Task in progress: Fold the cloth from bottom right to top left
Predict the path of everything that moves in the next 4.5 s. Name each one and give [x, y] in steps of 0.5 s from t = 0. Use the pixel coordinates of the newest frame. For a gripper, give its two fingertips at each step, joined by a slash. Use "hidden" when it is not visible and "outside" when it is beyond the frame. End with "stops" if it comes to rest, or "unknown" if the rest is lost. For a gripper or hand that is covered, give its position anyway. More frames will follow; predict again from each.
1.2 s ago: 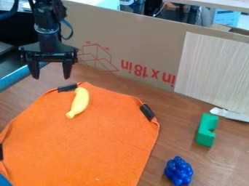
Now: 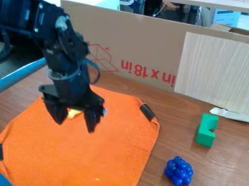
orange cloth: [77, 141] [77, 141] [77, 141] [77, 141] [77, 141] [74, 134] [70, 123] [68, 112] [63, 108] [63, 103]
black robot gripper: [60, 124]/[91, 132] [68, 152]/[96, 167] [66, 171]/[92, 182] [69, 182]/[93, 185] [78, 185]/[94, 185] [76, 161]/[84, 162] [63, 120]/[70, 123] [49, 88]/[55, 91] [46, 79]/[52, 82] [46, 69]/[53, 73]

